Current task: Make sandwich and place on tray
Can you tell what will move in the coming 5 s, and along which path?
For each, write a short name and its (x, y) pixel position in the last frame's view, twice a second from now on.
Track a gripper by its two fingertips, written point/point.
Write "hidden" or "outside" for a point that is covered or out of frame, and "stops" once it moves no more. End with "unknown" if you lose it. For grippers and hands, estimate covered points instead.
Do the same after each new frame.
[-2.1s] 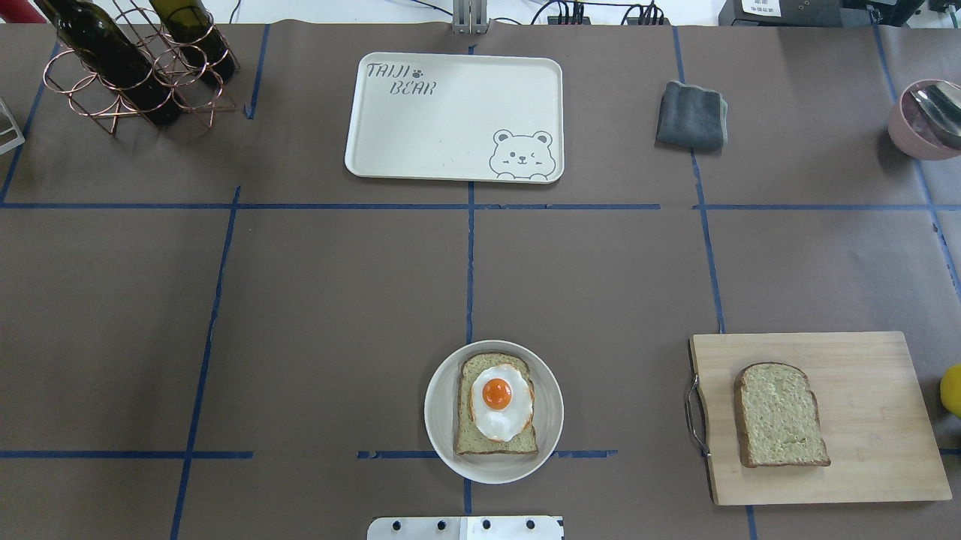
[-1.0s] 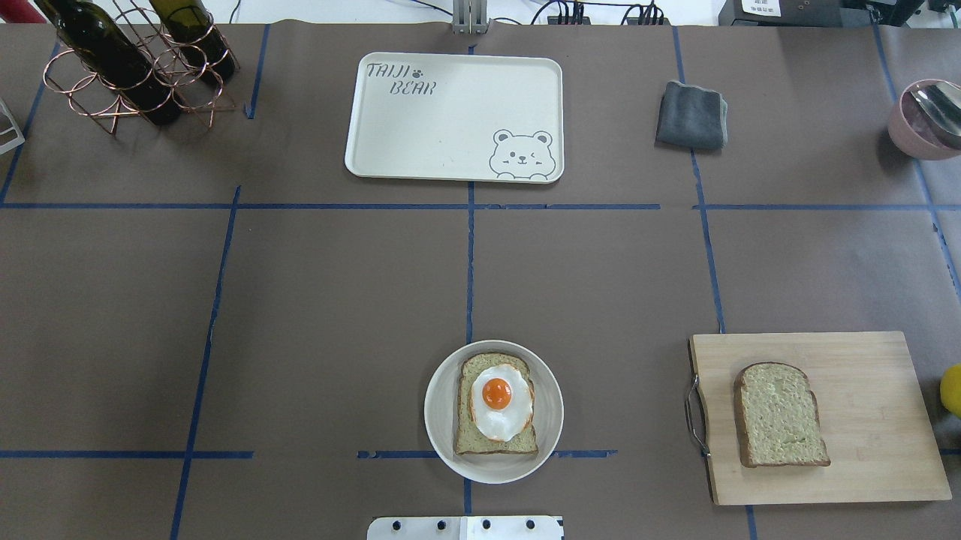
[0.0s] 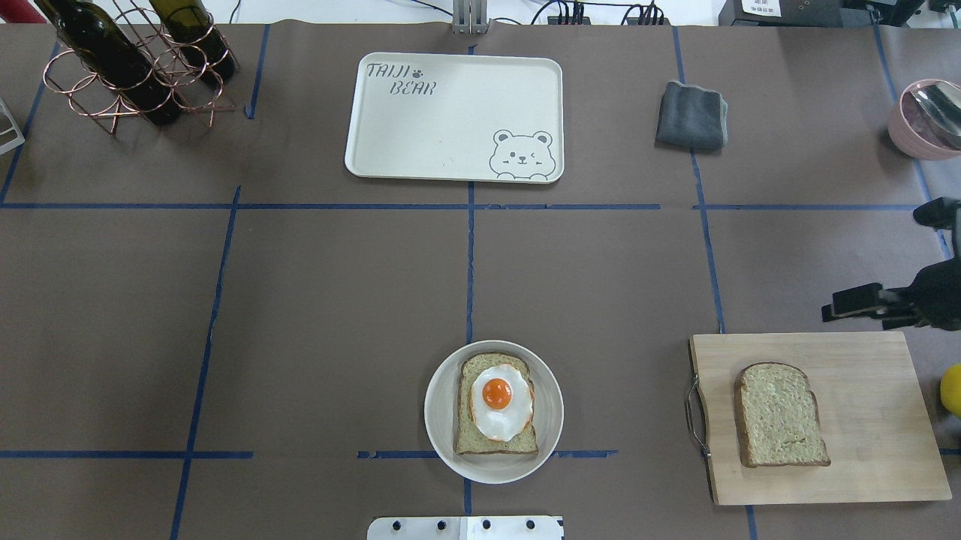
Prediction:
plain bread slice: (781, 415) (781, 415) (781, 415) (781, 415) (778, 416) (771, 417) (763, 411) (754, 399) (698, 396) (608, 399) (519, 402)
robot's right gripper: (826, 316)/(883, 323) (777, 385)/(831, 389) (795, 403)/(846, 405) (789, 405)/(837, 407) (781, 403)/(825, 405) (789, 403)/(810, 404) (795, 401)/(798, 401) (793, 388)/(796, 389) (742, 357)/(744, 357) (635, 338)/(637, 338) (545, 377)/(547, 377)

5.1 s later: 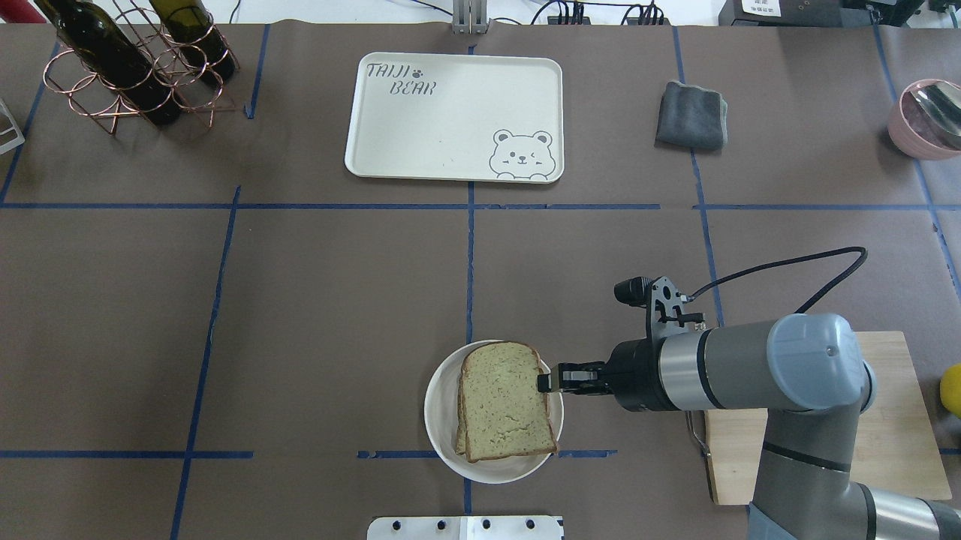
robot's left gripper: outside outside outside outside outside/(2, 162) (151, 226)/(189, 213) (276, 268)/(318, 254) (352, 303)/(401, 292) (391, 364)/(432, 358) (410, 404)/(438, 402) (420, 413)/(443, 412)
robot's right gripper: (541, 382)/(543, 382) (530, 398)/(532, 398) (524, 395)/(530, 395) (524, 370)/(569, 376) (611, 299)/(657, 314) (698, 278)/(747, 290) (752, 269)/(808, 271) (762, 268)/(819, 269) stops

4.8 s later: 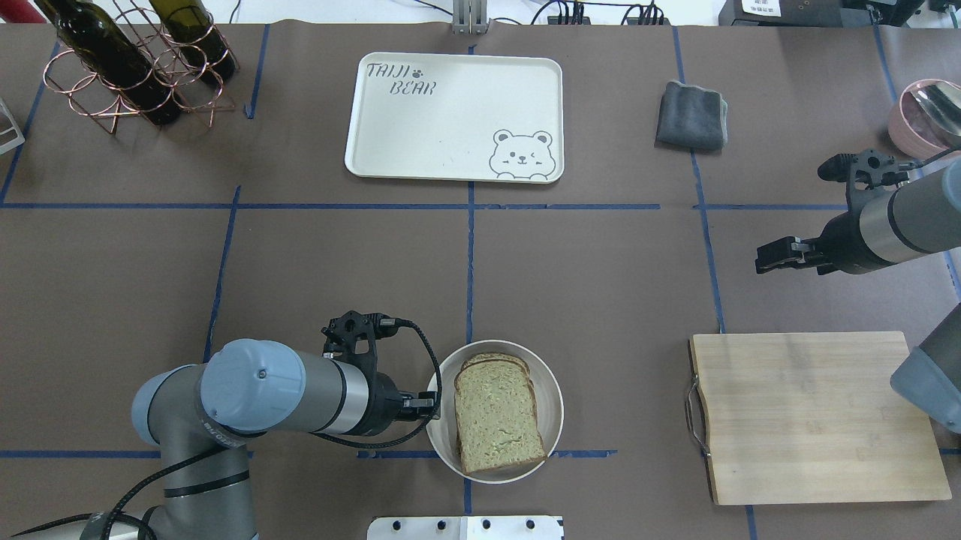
plain bread slice: (499, 417) (499, 417) (499, 417) (499, 417) (504, 417) (508, 421) (510, 411) (499, 350) (488, 279) (481, 231) (480, 204)
round white plate: (494, 411) (494, 411) (494, 411) (494, 411) (501, 411) (504, 413) (506, 404) (494, 343) (482, 274) (473, 228) (473, 204)
bread slice with egg topping: (495, 405) (495, 405) (495, 405) (495, 405) (502, 405) (505, 407) (507, 399) (496, 340) (485, 273) (478, 228) (477, 204)
robot's left gripper: (416, 412)/(439, 410) (423, 413)/(445, 412) (424, 414)/(444, 413) (426, 415)/(442, 414) (434, 414)/(445, 414) (440, 414)/(442, 414) (441, 404)/(443, 404) (429, 349)/(431, 349) (416, 276)/(418, 275) (415, 250)/(417, 249) (422, 245)/(424, 244)

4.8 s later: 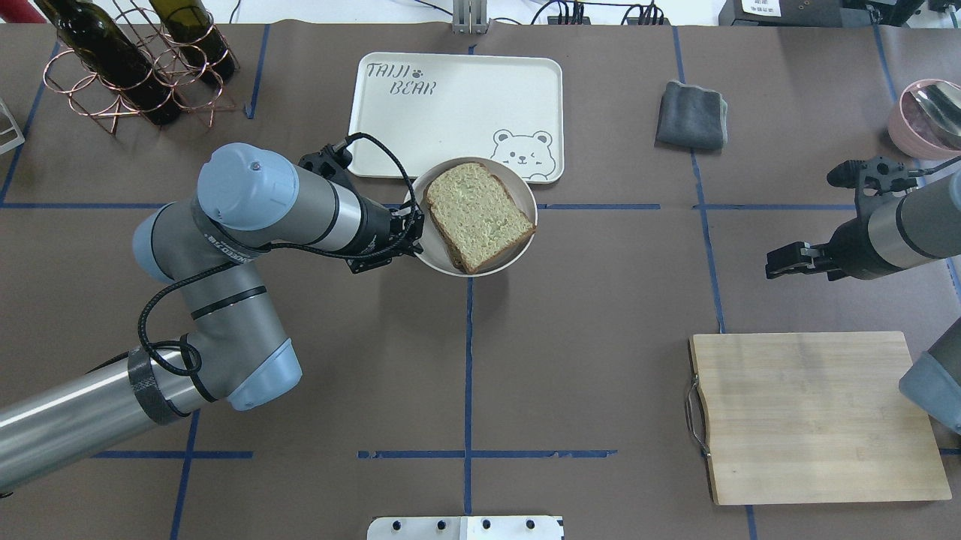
plain bread slice: (478, 218) (483, 185) (477, 144) (466, 110) (457, 98) (450, 91) (448, 94) stops
round white plate: (470, 216) (477, 186) (470, 148) (458, 114) (451, 101) (446, 96) (443, 99) stops
bread slice with egg topping: (475, 216) (481, 186) (475, 148) (464, 114) (456, 102) (449, 96) (446, 99) stops
robot's left gripper: (417, 249)/(419, 247) (433, 230)/(434, 229) (428, 189)/(430, 188) (421, 155)/(422, 153) (416, 144)/(417, 143) (410, 139)/(411, 137) (409, 139)/(410, 137) (406, 149)/(418, 130) (392, 157)/(420, 122) (346, 167)/(387, 129) (228, 150)/(283, 132)
robot's right gripper: (770, 273)/(827, 274) (770, 273)/(827, 275) (770, 273)/(827, 275) (774, 271)/(832, 273) (794, 259)/(851, 262) (796, 259)/(852, 262) (796, 259)/(852, 262) (795, 258)/(852, 262) (798, 255)/(854, 259) (827, 253)/(885, 256) (918, 271)/outside

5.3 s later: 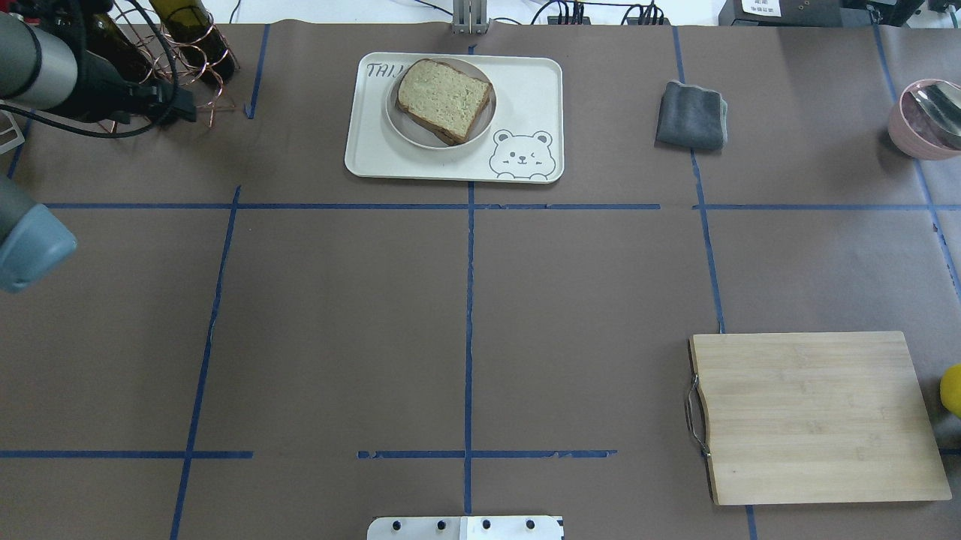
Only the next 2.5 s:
robot's left gripper: (131, 117)/(192, 116) outside/(65, 92) outside outside outside outside

